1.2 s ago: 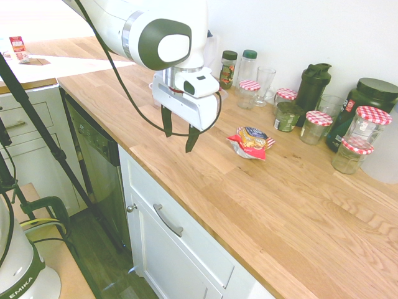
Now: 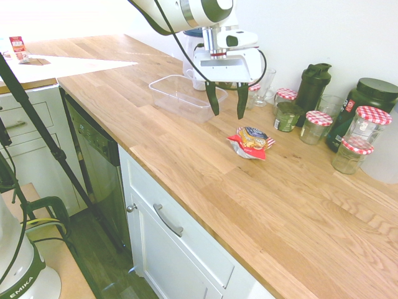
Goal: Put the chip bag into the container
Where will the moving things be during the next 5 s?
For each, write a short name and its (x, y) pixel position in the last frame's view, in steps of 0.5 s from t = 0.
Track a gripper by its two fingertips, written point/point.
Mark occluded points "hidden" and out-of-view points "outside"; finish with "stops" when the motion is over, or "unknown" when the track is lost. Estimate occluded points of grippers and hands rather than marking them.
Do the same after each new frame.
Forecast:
red and yellow chip bag: (251, 143) (251, 143) (251, 143) (251, 143) (252, 143) (247, 127) (237, 91) (225, 60) (206, 79) (199, 85) (195, 92)
gripper: (240, 116)/(218, 112) (239, 128)/(218, 126) (239, 139)/(218, 136) (242, 141)/(226, 139) (239, 142)/(228, 141) (234, 139)/(232, 139) (247, 78)/(247, 78) (208, 53)/(208, 53) (194, 72)/(194, 72) (182, 82)/(182, 82) (177, 90)/(177, 90)

